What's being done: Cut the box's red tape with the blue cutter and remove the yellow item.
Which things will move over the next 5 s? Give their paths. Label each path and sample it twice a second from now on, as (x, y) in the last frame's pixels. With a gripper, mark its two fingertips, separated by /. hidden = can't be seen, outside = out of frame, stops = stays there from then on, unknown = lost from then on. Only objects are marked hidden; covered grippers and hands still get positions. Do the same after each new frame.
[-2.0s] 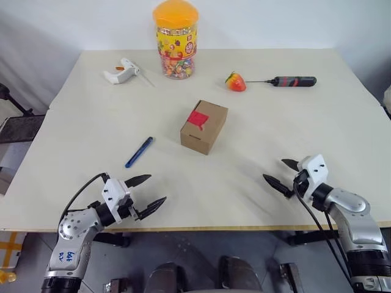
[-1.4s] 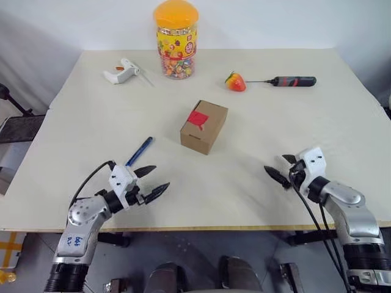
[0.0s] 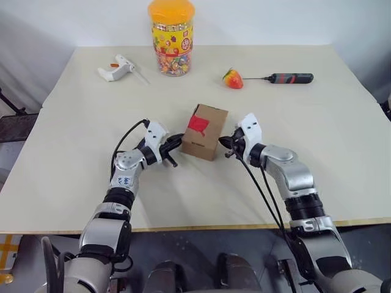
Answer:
cardboard box with red tape: (204, 132) (202, 149) (209, 159) (211, 161) (216, 162) (225, 164) (233, 167) (240, 169) (236, 169) stops
blue cutter: (135, 151) (135, 151) (135, 151) (135, 151) (137, 150) (141, 149) (144, 147) (142, 147) (138, 148) stops
left gripper: (184, 134)/(185, 137) (188, 134)/(189, 136) (173, 158)/(174, 160) (186, 191)/(187, 193) (200, 185)/(200, 187) (204, 165)/(205, 167) (208, 145)/(209, 148) (202, 144)/(203, 146) (157, 136)/(166, 147) (86, 170)/(104, 185) (87, 164)/(105, 178)
right gripper: (219, 138)/(219, 140) (212, 162)/(211, 164) (222, 130)/(221, 132) (221, 113)/(220, 115) (227, 132)/(226, 134) (243, 158)/(241, 160) (258, 184)/(257, 186) (279, 184)/(277, 186) (296, 132)/(287, 143) (277, 125)/(261, 145) (274, 124)/(259, 146)

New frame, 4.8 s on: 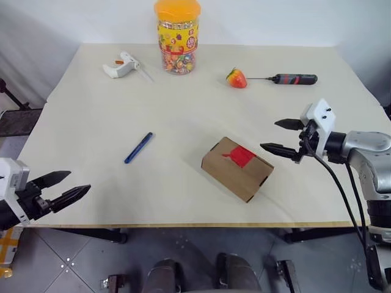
blue cutter: (138, 148) (137, 148) (137, 148) (141, 150) (144, 150) (145, 152) (144, 150) (146, 148) stops
left gripper: (71, 172)/(91, 186) (110, 153)/(127, 166) (128, 146)/(139, 157) (133, 152)/(137, 157) (137, 155)/(138, 158) (134, 150)/(140, 158) (129, 143)/(139, 152) (129, 138)/(140, 146) (127, 141)/(138, 150) (125, 139)/(136, 149) (128, 136)/(140, 144)
right gripper: (274, 123)/(260, 145) (274, 126)/(258, 147) (279, 127)/(262, 148) (282, 125)/(264, 146) (281, 125)/(263, 146) (280, 126)/(262, 147) (280, 126)/(262, 146) (279, 126)/(261, 146) (276, 126)/(258, 147) (274, 124)/(257, 146) (271, 124)/(255, 146)

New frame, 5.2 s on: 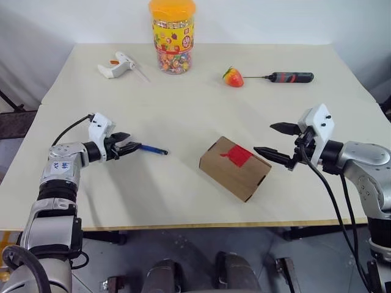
cardboard box with red tape: (235, 168) (228, 168) (237, 170) (237, 170) (237, 170) (232, 169) (226, 168) (237, 170) stops
blue cutter: (148, 148) (143, 152) (154, 151) (156, 146) (157, 152) (150, 171) (148, 170) (149, 165) stops
left gripper: (130, 135)/(142, 144) (123, 148)/(132, 161) (134, 143)/(144, 156) (142, 147)/(145, 153) (145, 159)/(147, 162) (139, 178)/(141, 180) (122, 169)/(133, 183) (135, 165)/(151, 182) (135, 162)/(155, 175) (140, 163)/(163, 172) (140, 168)/(166, 173)

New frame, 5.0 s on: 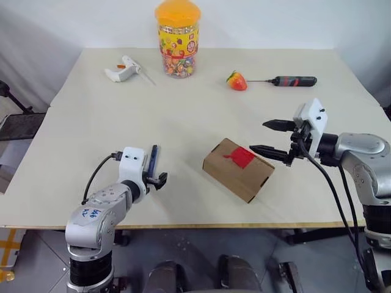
blue cutter: (152, 164) (150, 165) (148, 164) (154, 176) (160, 188) (164, 204) (166, 206) (169, 207) (169, 208) (171, 193) (176, 153)
left gripper: (140, 168)/(166, 173) (141, 172)/(155, 175) (145, 173)/(149, 175) (147, 182)/(150, 185) (149, 191)/(150, 196) (150, 203)/(150, 210) (152, 204)/(152, 211) (154, 206)/(154, 212) (155, 206)/(154, 212) (158, 193)/(158, 199) (162, 156)/(164, 162)
right gripper: (263, 124)/(249, 146) (262, 126)/(250, 148) (262, 126)/(250, 148) (252, 135)/(241, 159) (242, 144)/(232, 170) (219, 155)/(215, 186) (204, 177)/(202, 196) (188, 199)/(188, 205) (167, 205)/(167, 209) (192, 161)/(189, 175) (224, 138)/(214, 159)

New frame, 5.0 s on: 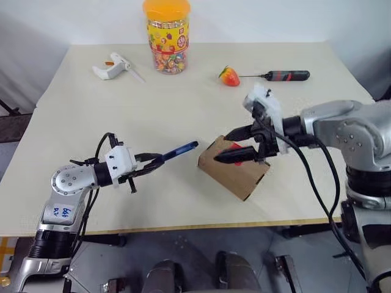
cardboard box with red tape: (235, 168) (232, 167) (232, 167) (232, 167) (232, 167) (235, 167) (236, 167) (241, 168) stops
blue cutter: (176, 153) (191, 142) (199, 139) (200, 202) (196, 209) (198, 208) (200, 207) (203, 206) (205, 206) (206, 207) (208, 205)
left gripper: (162, 156)/(164, 162) (180, 145)/(181, 153) (184, 145)/(186, 152) (184, 145)/(187, 152) (178, 154)/(180, 161) (187, 169)/(187, 195) (198, 178)/(191, 208) (202, 185)/(192, 211) (202, 188)/(194, 208) (200, 194)/(196, 203) (198, 195)/(196, 201)
right gripper: (224, 138)/(214, 159) (195, 137)/(194, 142) (193, 141)/(192, 145) (202, 137)/(201, 140) (224, 133)/(223, 136) (258, 140)/(252, 157) (275, 144)/(265, 169) (278, 157)/(268, 186) (282, 157)/(270, 186) (283, 156)/(270, 184) (284, 153)/(271, 180)

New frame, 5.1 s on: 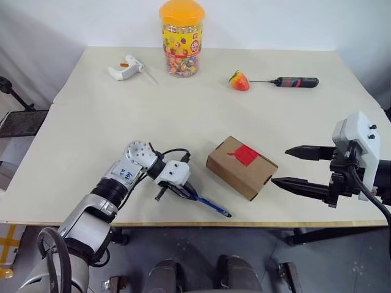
blue cutter: (209, 204) (206, 204) (203, 207) (203, 208) (204, 209) (204, 209) (205, 210) (205, 208) (190, 185) (185, 157) (197, 130)
left gripper: (198, 195)/(195, 200) (194, 196)/(192, 201) (195, 197)/(186, 215) (196, 198)/(189, 215) (196, 199)/(191, 212) (195, 201)/(192, 209) (195, 202)/(192, 209) (195, 201)/(193, 208) (178, 183)/(178, 190) (172, 159)/(173, 167) (183, 133)/(186, 142)
right gripper: (285, 152)/(271, 179) (283, 150)/(269, 178) (282, 150)/(269, 178) (273, 166)/(264, 199) (271, 177)/(266, 214) (278, 179)/(273, 217) (279, 175)/(273, 211) (277, 165)/(272, 203) (264, 150)/(259, 185) (243, 132)/(239, 157) (213, 114)/(212, 117)

